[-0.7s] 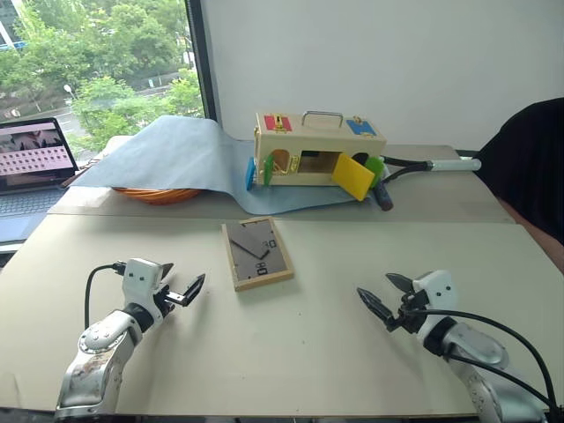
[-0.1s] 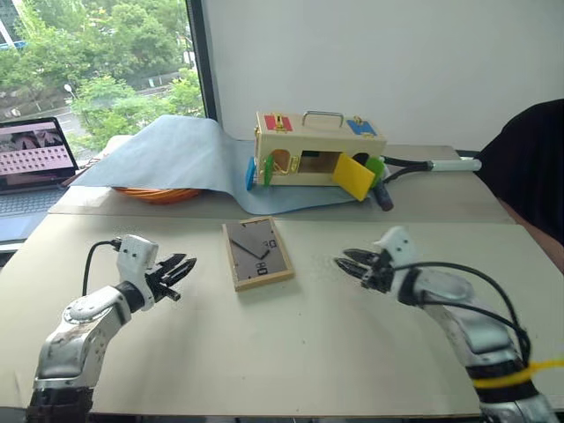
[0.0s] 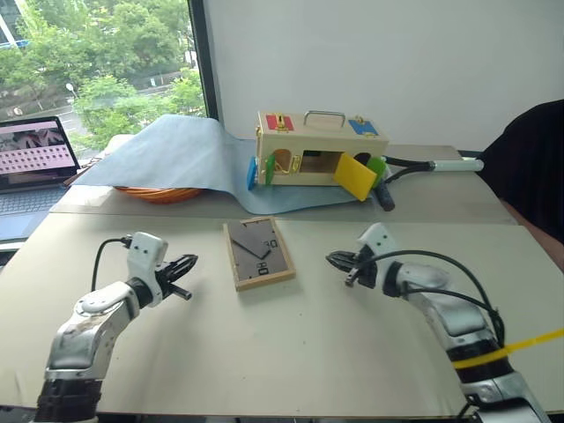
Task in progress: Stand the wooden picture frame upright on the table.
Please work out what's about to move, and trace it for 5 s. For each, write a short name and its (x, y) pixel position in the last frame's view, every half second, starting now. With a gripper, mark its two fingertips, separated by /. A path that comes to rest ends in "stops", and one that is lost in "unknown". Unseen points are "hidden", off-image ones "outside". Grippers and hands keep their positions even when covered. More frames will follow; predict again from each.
wooden picture frame: (257, 253) (261, 263) (262, 281) (259, 302) (260, 301) (261, 300) (256, 292) (269, 282) (273, 275) (275, 266) (278, 259)
left gripper: (194, 256)/(197, 257) (218, 261)/(220, 263) (226, 275)/(229, 278) (200, 293)/(203, 295) (231, 308)/(236, 307) (263, 322)/(269, 318) (245, 319)/(249, 316) (256, 309)/(260, 305) (260, 299)/(264, 296) (261, 288)/(264, 284) (262, 280)/(265, 277)
right gripper: (325, 257)/(329, 255) (305, 264)/(307, 261) (299, 274)/(301, 271) (324, 284)/(327, 281) (309, 298)/(311, 295) (294, 312)/(295, 308) (319, 281)/(321, 278) (292, 276)/(300, 254) (293, 275)/(302, 243) (310, 267)/(317, 230) (317, 256)/(319, 225)

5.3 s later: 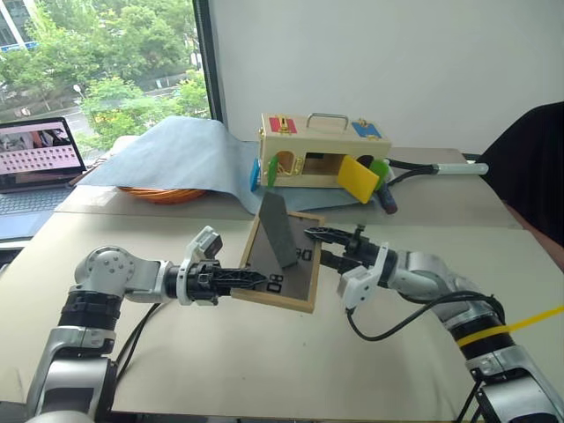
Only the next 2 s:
wooden picture frame: (281, 261) (281, 249) (281, 242) (281, 242) (285, 241)
left gripper: (264, 282)/(267, 278) (239, 263)/(244, 259) (219, 251)/(225, 255) (213, 251)/(222, 260) (210, 251)/(220, 264)
right gripper: (308, 253)/(304, 231) (305, 249)/(304, 230) (301, 254)/(303, 239) (294, 267)/(298, 256) (285, 290)/(293, 275)

